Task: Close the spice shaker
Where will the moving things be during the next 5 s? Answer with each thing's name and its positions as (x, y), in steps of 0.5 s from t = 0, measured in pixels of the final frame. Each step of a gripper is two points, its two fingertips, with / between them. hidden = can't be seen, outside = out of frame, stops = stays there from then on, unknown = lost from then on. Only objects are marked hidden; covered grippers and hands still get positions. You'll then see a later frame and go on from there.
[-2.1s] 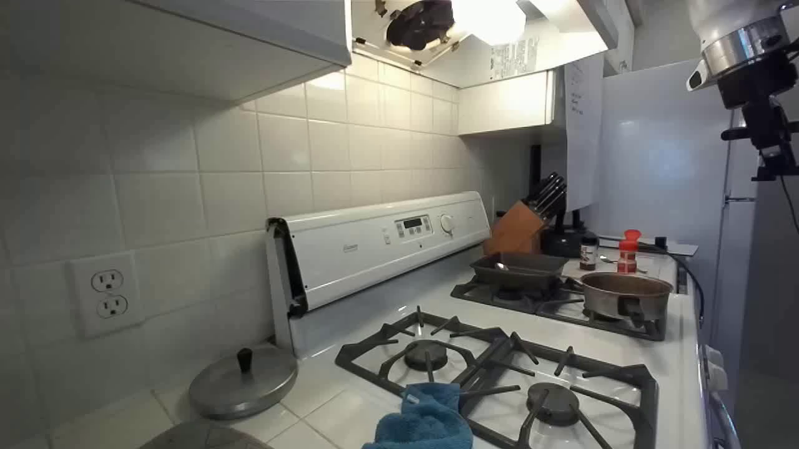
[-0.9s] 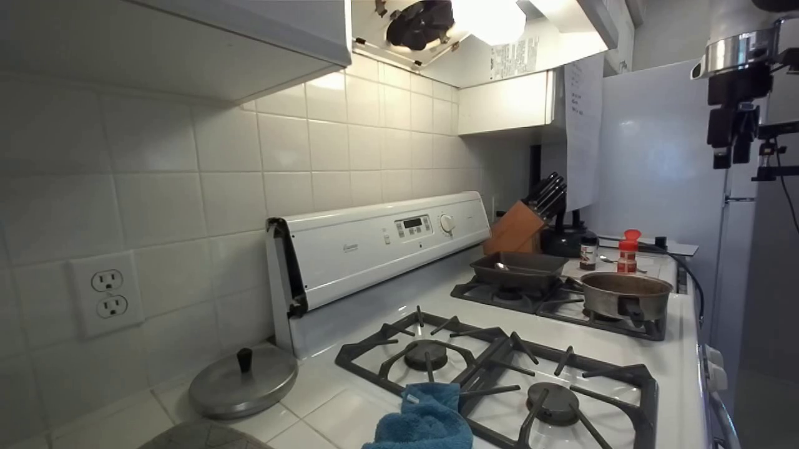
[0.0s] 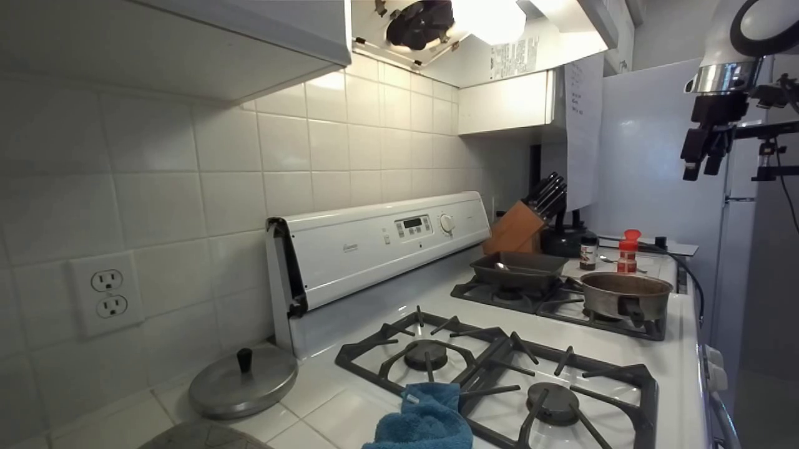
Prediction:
gripper: (710, 175)/(690, 180) (709, 173)/(690, 178) (698, 176)/(680, 179) (692, 191)/(677, 193) (677, 194)/(670, 197) (661, 202)/(651, 206) (650, 212)/(639, 216) (648, 219)/(637, 223) (647, 223)/(637, 228) (642, 227)/(632, 232) (639, 229)/(629, 234)

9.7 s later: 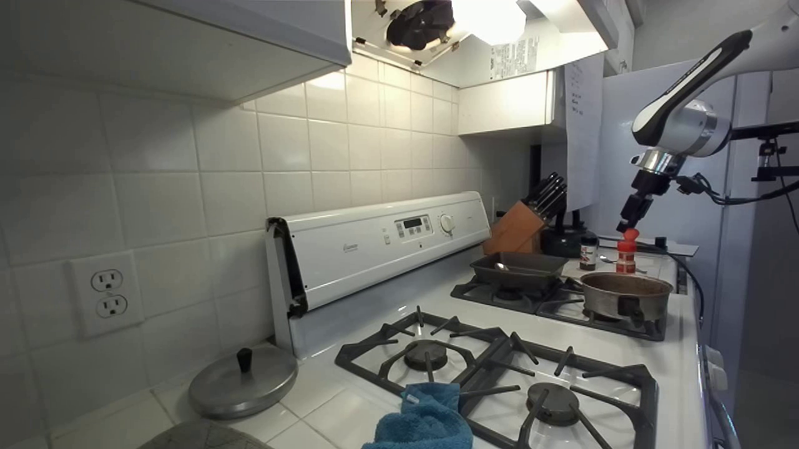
spice shaker with red flip lid: (627, 253) (626, 253) (625, 253) (625, 253) (625, 253) (625, 253) (627, 253) (631, 253) (639, 254) (644, 253) (635, 249)
gripper: (628, 231)/(621, 232) (627, 229)/(619, 230) (626, 229)/(620, 230) (624, 231)/(620, 231) (625, 231)/(620, 231) (626, 231)/(622, 231) (626, 232)/(624, 232) (632, 232)/(632, 232) stops

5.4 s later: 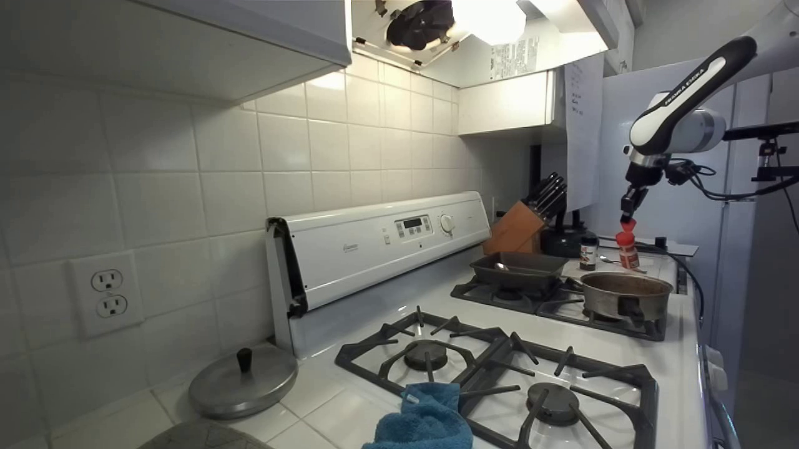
spice shaker with red flip lid: (628, 246) (611, 249) (610, 251) (614, 252) (620, 252) stops
gripper: (625, 221)/(624, 222) (610, 223)/(610, 223) (611, 228)/(611, 229) (618, 228)/(617, 229) (624, 228)/(623, 229) (626, 229)/(626, 229) (623, 229)/(622, 229) (622, 229)/(621, 229) (620, 229)/(619, 229) (619, 229)/(618, 230) (623, 235)/(621, 238)

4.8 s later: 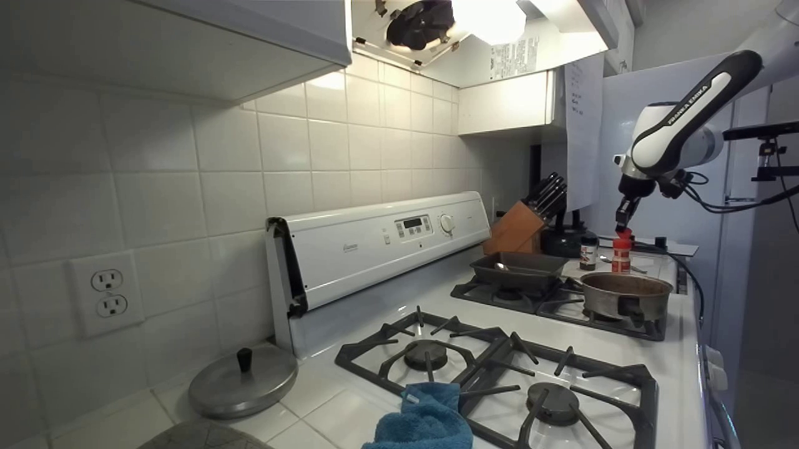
gripper: (620, 230)/(619, 231) (627, 239)/(621, 246) (634, 241)/(623, 252) (640, 241)/(628, 252) (641, 240)/(629, 251) (639, 238)/(626, 249) (631, 231)/(622, 238) (626, 227)/(621, 231) (623, 230)/(623, 230) (625, 233)/(625, 233) (627, 235)/(627, 236)

